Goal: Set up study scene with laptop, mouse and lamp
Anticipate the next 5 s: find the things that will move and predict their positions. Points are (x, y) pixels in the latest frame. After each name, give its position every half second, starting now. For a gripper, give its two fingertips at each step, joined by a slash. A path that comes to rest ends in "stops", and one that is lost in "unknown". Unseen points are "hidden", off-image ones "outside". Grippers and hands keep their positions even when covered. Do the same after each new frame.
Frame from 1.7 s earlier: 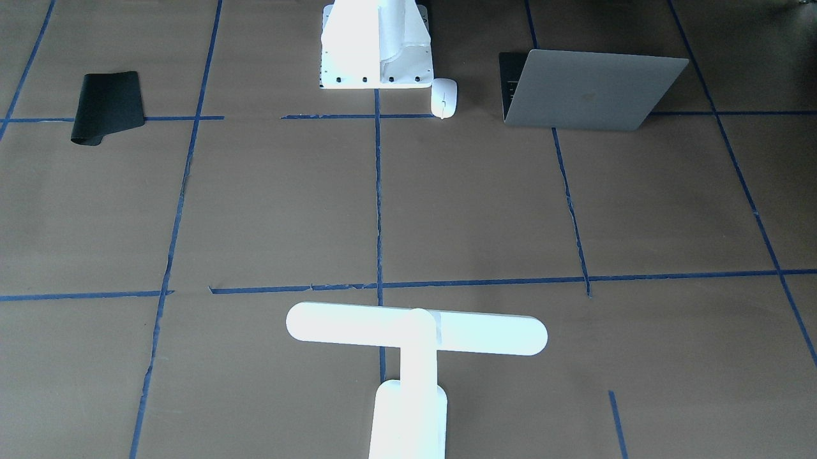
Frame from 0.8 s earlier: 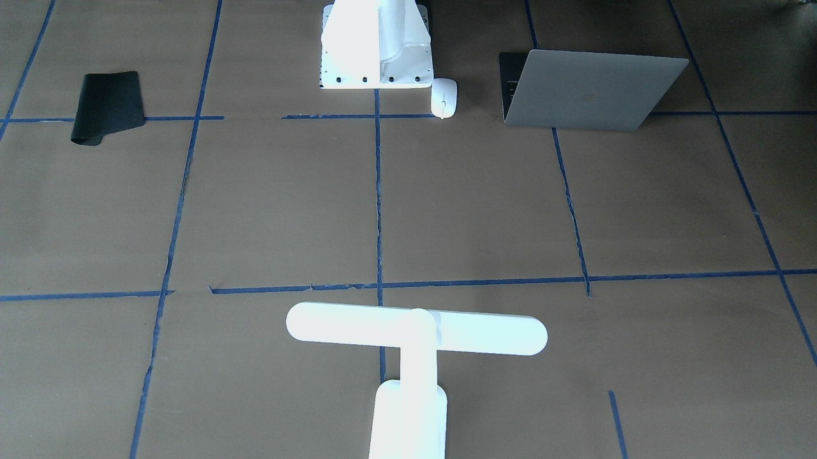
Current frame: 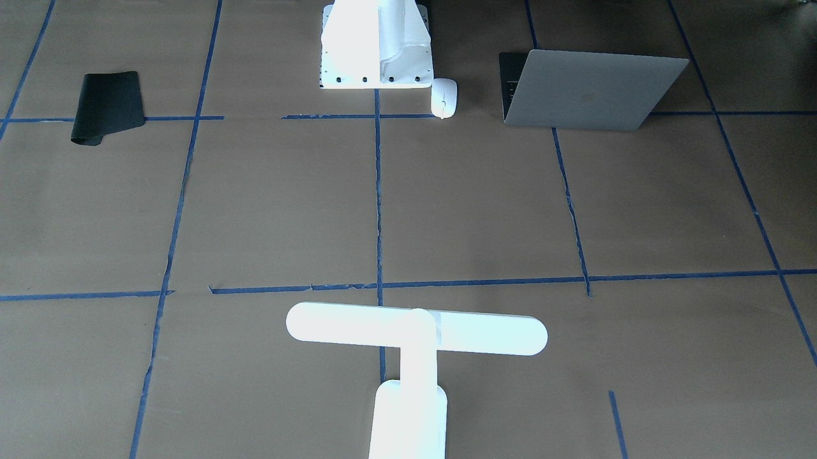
robot's left gripper: outside outside outside outside/(800, 93) (760, 36)/(734, 57) (699, 18)/(681, 47) (650, 27)/(640, 60) (634, 34)/(627, 67) (622, 33)/(614, 67) (610, 38)/(601, 71) (604, 44)/(595, 77)

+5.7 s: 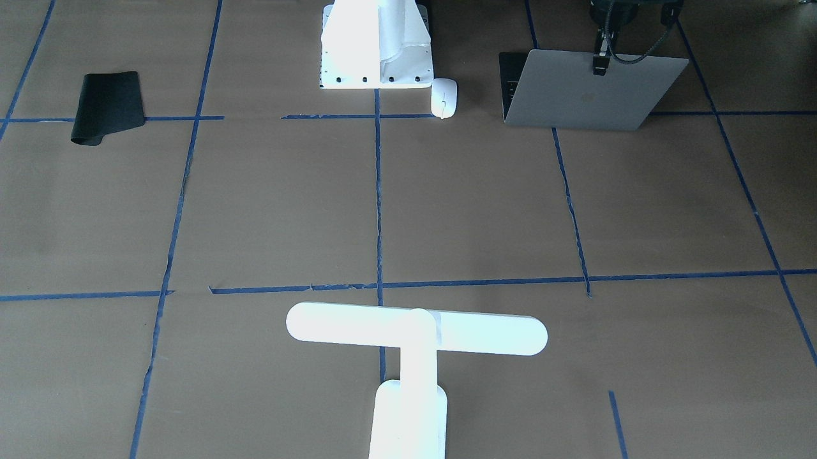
grey laptop: (587, 89) (605, 97) (618, 120) (624, 178) (578, 214) (506, 222) (459, 230) (425, 238) (416, 243) (409, 244) (405, 244)
robot's left gripper: (603, 66)/(600, 78) (614, 75)/(614, 77) (636, 92)/(637, 94) (638, 156)/(639, 158) (590, 197)/(590, 199) (512, 209)/(512, 212) (450, 221)/(450, 224) (427, 238)/(427, 241) (418, 243)/(418, 245) (414, 240)/(415, 243) (405, 237)/(406, 240)

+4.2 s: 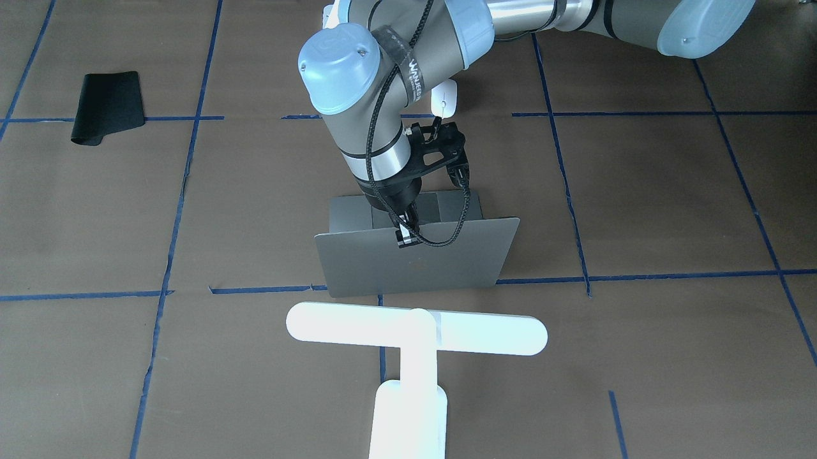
robot's left gripper: (417, 242)/(417, 244) (411, 239)/(411, 241) (403, 238)/(404, 240) (398, 229)/(401, 247) (391, 206)/(398, 252) (413, 192)/(410, 237) (477, 137)/(459, 171) (488, 109)/(453, 134) (487, 102)/(443, 115) (484, 100)/(439, 108) (481, 100)/(435, 106)
robot's right gripper: outside outside outside outside outside outside outside outside (64, 160)/(19, 156) (107, 141)/(64, 138) (103, 116)/(60, 113)

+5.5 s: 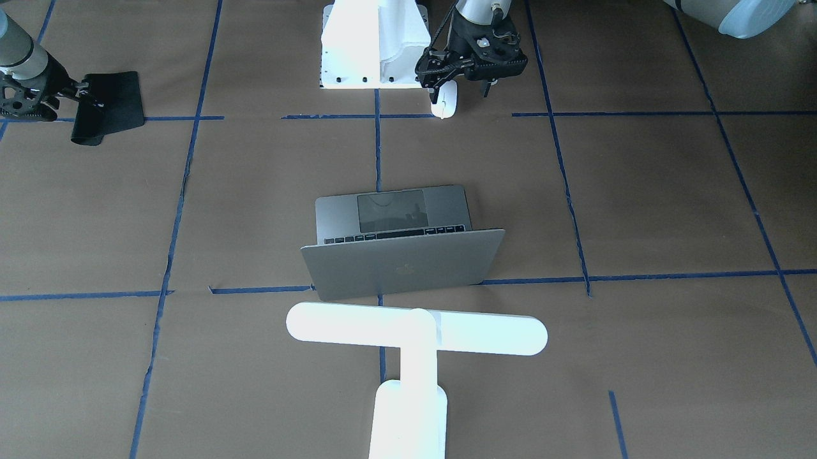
black mouse pad: (108, 106) (108, 106) (106, 106) (123, 117) (149, 133) (190, 162) (240, 197) (260, 219) (273, 235) stops
robot's left gripper: (480, 98)/(434, 104) (479, 95)/(433, 100) (480, 94)/(434, 100) (480, 95)/(434, 100) (480, 94)/(434, 100) (481, 93)/(435, 98) (480, 88)/(434, 93) (480, 86)/(434, 91) (480, 85)/(434, 91) (484, 87)/(438, 93) (485, 84)/(442, 89)
robot's right gripper: (101, 108)/(58, 104) (97, 106)/(58, 103) (85, 107)/(78, 107) (86, 107)/(85, 107) (114, 123)/(113, 123) (173, 148)/(172, 148) (214, 189)/(214, 189) (238, 219)/(237, 219) (251, 229)/(250, 229) (253, 231)/(246, 232) (232, 236)/(194, 238)

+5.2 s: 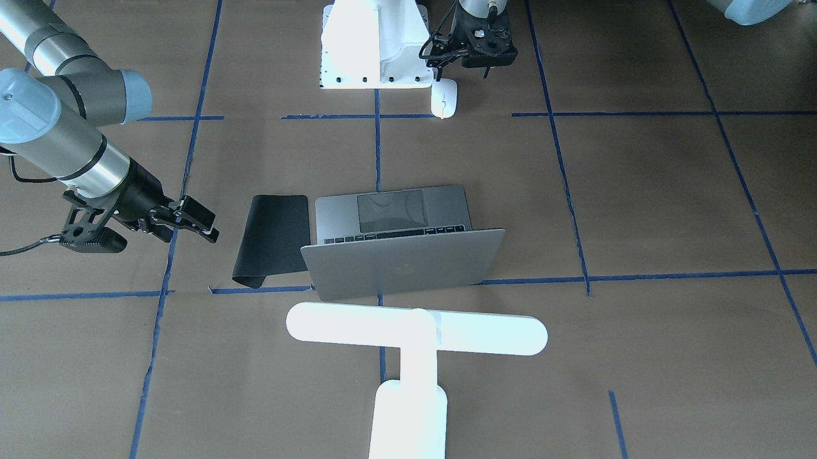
white computer mouse: (443, 98) (443, 98) (443, 98) (443, 98) (443, 98) (443, 98) (443, 97) (443, 97) (409, 118) (374, 141) (307, 174)
robot's left gripper: (481, 80)/(439, 83) (471, 83)/(431, 84) (461, 94)/(422, 95) (461, 95)/(423, 96) (463, 98)/(425, 100) (463, 101)/(426, 103) (455, 104)/(431, 105) (454, 102)/(429, 103) (446, 114)/(418, 113) (392, 146)/(362, 146) (327, 177)/(294, 178)
robot's right gripper: (216, 237)/(174, 237) (155, 224)/(102, 224) (115, 212)/(56, 213) (113, 211)/(53, 212) (113, 212)/(53, 213) (113, 213)/(53, 213) (113, 212)/(53, 213) (111, 212)/(51, 213) (90, 204)/(30, 206) outside outside

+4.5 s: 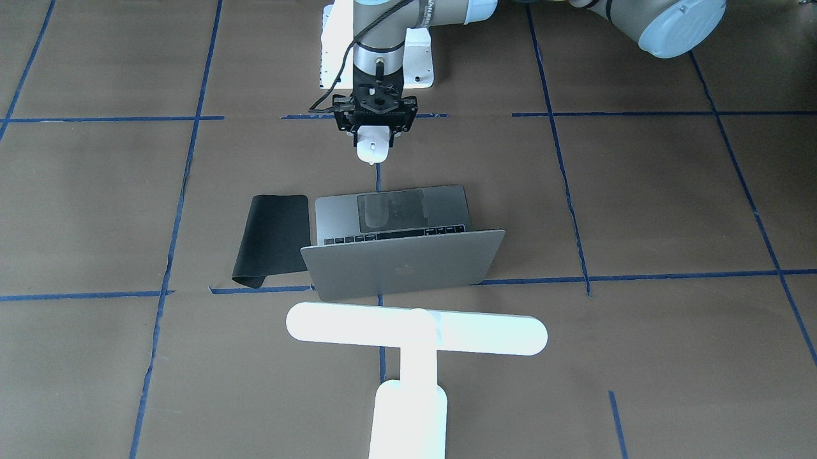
white computer mouse: (373, 142) (304, 176) (295, 193) (287, 211) (281, 226) stops
robot's left gripper: (389, 147)/(359, 147) (325, 179)/(292, 179) (299, 210)/(267, 211) (302, 225)/(271, 226) (296, 228)/(265, 230) (301, 225)/(255, 229) (320, 221)/(271, 225) (420, 183)/(371, 182) (511, 156)/(462, 153) (617, 159)/(566, 155) (742, 163)/(686, 159)

